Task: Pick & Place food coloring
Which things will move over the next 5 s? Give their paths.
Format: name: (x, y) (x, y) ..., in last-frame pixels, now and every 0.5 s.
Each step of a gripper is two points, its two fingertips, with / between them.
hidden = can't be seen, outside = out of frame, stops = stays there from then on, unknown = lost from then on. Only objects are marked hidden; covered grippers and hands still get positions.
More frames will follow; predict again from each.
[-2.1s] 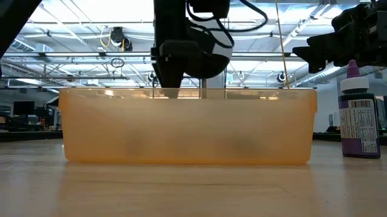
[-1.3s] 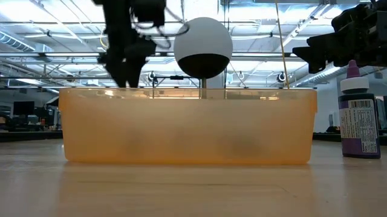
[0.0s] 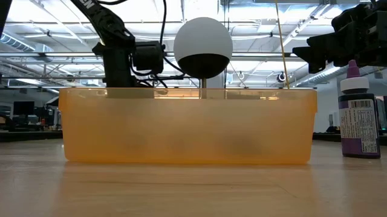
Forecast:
robot's left gripper: (124, 137)/(134, 139) (124, 137)/(134, 139) (127, 136)/(130, 137) (131, 114)/(133, 113) (151, 77)/(154, 75) (172, 116)/(174, 116) (167, 136)/(170, 136) (164, 137)/(171, 137) (171, 98)/(178, 94) (159, 98)/(167, 97) (161, 123)/(169, 125)

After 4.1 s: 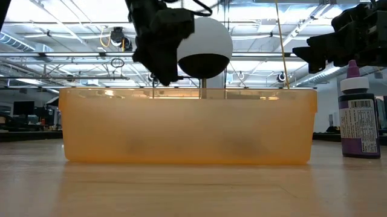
robot's left gripper: (170, 86)/(176, 83) (159, 103)/(167, 103) (160, 127)/(168, 129) (163, 133)/(171, 136) (164, 135)/(169, 136) (164, 127)/(165, 127) (166, 71)/(168, 69) (167, 91)/(169, 89) (161, 126)/(163, 125) (156, 133)/(158, 132) (151, 135)/(153, 134)

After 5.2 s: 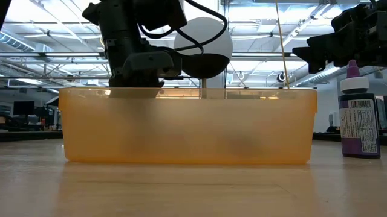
robot's left gripper: (150, 135)/(155, 134) (168, 124)/(177, 118) (177, 39)/(181, 30) (124, 40)/(123, 31) (97, 44)/(91, 35) (92, 52)/(86, 44) (94, 59)/(88, 52) stops
robot's right gripper: (303, 57)/(292, 64) (303, 57)/(292, 64) (303, 58)/(292, 64) (303, 58)/(292, 64) (303, 58)/(292, 64) (303, 58)/(292, 64) (303, 58)/(292, 64) (303, 58)/(292, 64) (301, 41)/(292, 45) (309, 19)/(296, 35) (322, 38)/(326, 55)

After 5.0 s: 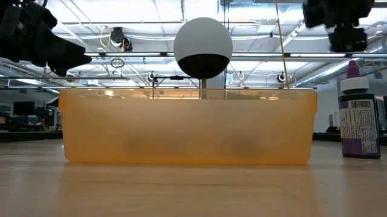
green food coloring bottle: hidden hidden hidden hidden (350, 99) (270, 56) (223, 49) (229, 93) (227, 109) stops
robot's right gripper: (322, 38)/(326, 55) (386, 79)/outside outside outside (339, 83)/(341, 88) (258, 20)/(258, 29) (219, 77)/(217, 82) (234, 119)/(230, 120) (227, 129)/(224, 128) (241, 92)/(239, 98) (315, 40)/(314, 48)

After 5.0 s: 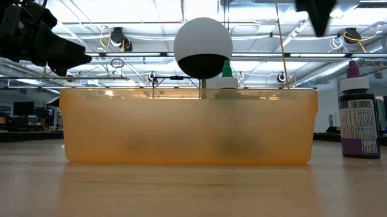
translucent orange plastic bin: (189, 125) (189, 125) (189, 125) (189, 125) (189, 125) (189, 125) (192, 126) (196, 126) stops
purple food coloring bottle: (359, 112) (363, 112) (363, 112) (349, 101) (285, 47) (263, 72) (258, 97) (256, 113) stops
robot's right gripper: (315, 40)/(314, 48) (340, 90)/(341, 97) (356, 115)/(355, 120) (337, 107)/(334, 112) (272, 33)/(273, 41) (261, 81)/(259, 84) (258, 105)/(255, 106) (262, 121)/(259, 120) (260, 114)/(259, 115) (359, 47)/(356, 61) outside

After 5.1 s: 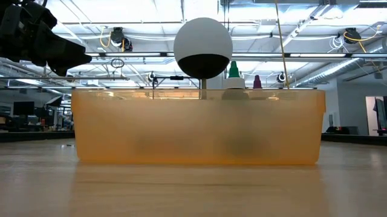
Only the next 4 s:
green food coloring bottle: (234, 110) (234, 110) (234, 110) (234, 110) (234, 110) (234, 110) (234, 110) (236, 110) (242, 109)
blue food coloring bottle: hidden hidden hidden hidden hidden (221, 1) (214, 17) (212, 57) (220, 76)
robot's right gripper: outside outside outside outside outside outside/(270, 3) outside/(221, 13) (209, 69)/(206, 75) (231, 83)/(225, 88)

